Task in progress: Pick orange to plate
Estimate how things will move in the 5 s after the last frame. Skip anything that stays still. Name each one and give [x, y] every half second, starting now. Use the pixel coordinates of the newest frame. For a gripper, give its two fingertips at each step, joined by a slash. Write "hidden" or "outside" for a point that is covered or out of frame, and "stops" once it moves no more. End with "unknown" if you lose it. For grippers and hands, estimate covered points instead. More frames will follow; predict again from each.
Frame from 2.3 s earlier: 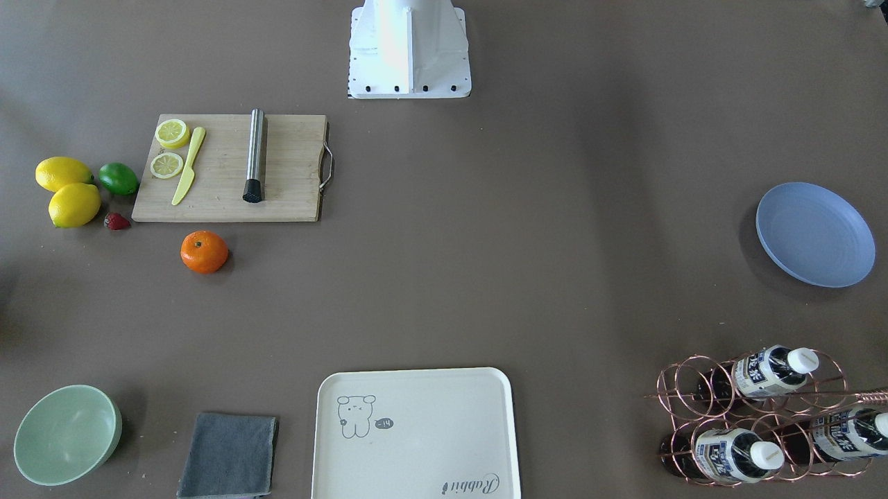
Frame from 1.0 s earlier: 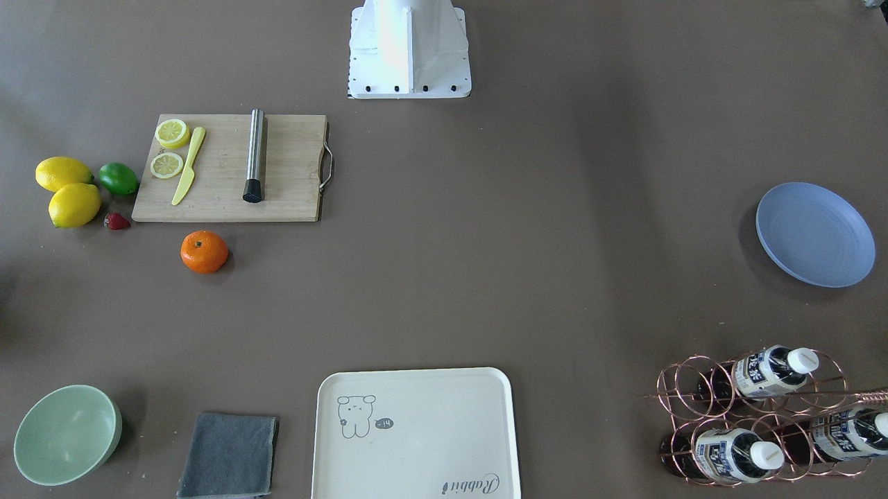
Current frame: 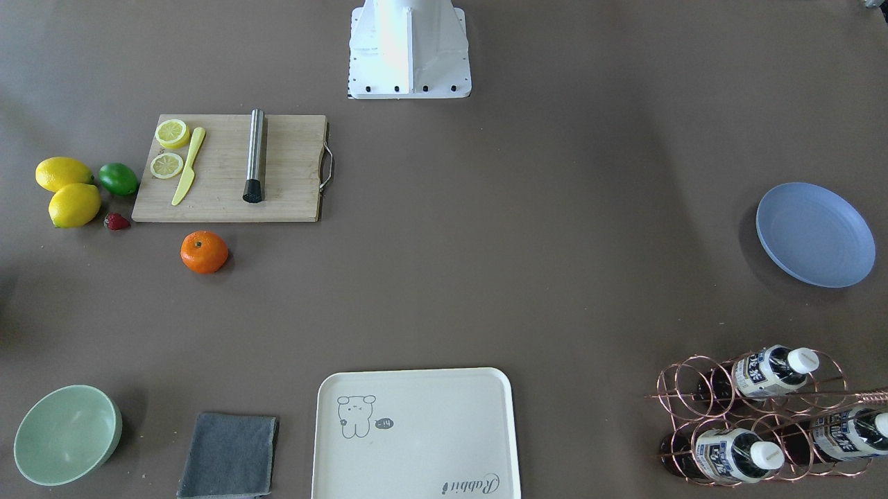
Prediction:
blue plate: [814, 234] [814, 234] [814, 234] [814, 234] [814, 234] [802, 237] [781, 242] [709, 234] [612, 223] [514, 214] [426, 205]
robot's left gripper: outside outside outside/[866, 222] outside/[859, 224] outside/[852, 228] [863, 235]/[855, 233] [846, 241]/[843, 241] [762, 229]/[760, 229] [601, 205]/[599, 205] [508, 194]/[507, 194] [472, 190]/[470, 190]
robot's right gripper: outside outside outside [2, 197]/outside [8, 196]/outside [9, 196]/outside [27, 205]/outside [120, 226]/[67, 248] [189, 239]/[137, 257] [204, 239]/[152, 256] [214, 237]/[163, 254]

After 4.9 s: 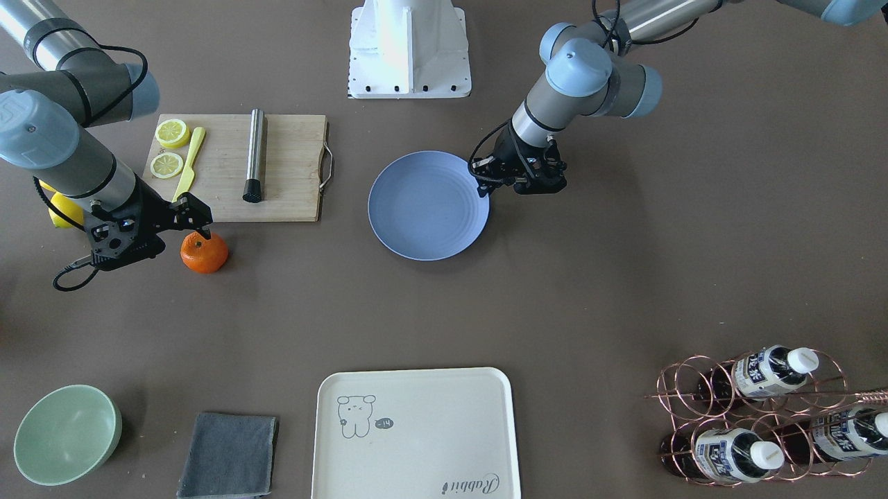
orange: [204, 251] [204, 251] [205, 251] [207, 251] [235, 243] [298, 225] [361, 207] [398, 197] stops
blue plate: [427, 205] [412, 205] [402, 205] stops
robot's left gripper: [476, 190]/[474, 190] [462, 188]/[452, 189] [473, 187]/[442, 188] [473, 189]/[443, 190] [495, 199]/[464, 200] [580, 221]/[548, 220] [605, 229]/[573, 228] [607, 228]/[575, 227] [610, 228]/[578, 227] [691, 235]/[659, 232] [879, 224]/[838, 217]
robot's right gripper: [211, 237]/[161, 254] [225, 242]/[176, 259] [225, 245]/[176, 262] [226, 246]/[187, 259] [273, 233]/[233, 246] [389, 187]/[350, 197] [417, 185]/[381, 194] [415, 195]/[380, 204] [416, 193]/[369, 206] [307, 218]/[253, 231] [82, 234]/[19, 251]

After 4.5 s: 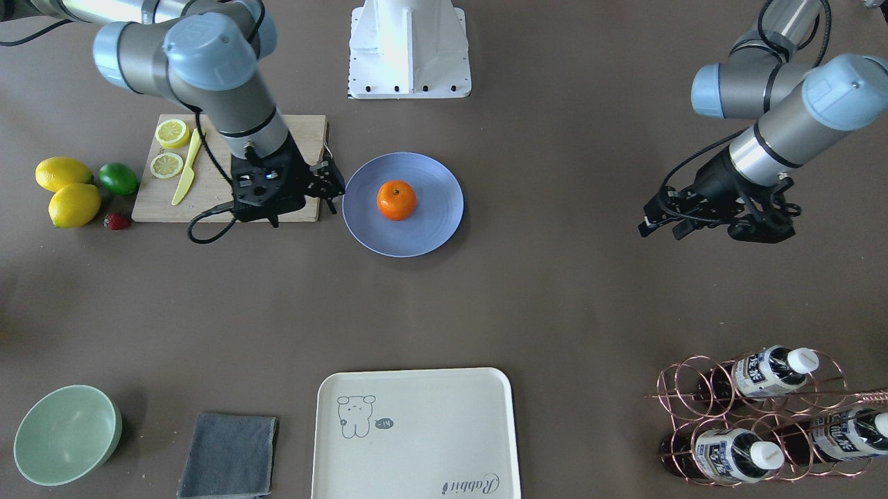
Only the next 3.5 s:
robot's left gripper: [700, 235]/[668, 232] outside/[849, 214] outside outside outside outside stops
robot's right gripper: [295, 220]/[241, 234] [68, 233]/[4, 249] outside outside stops

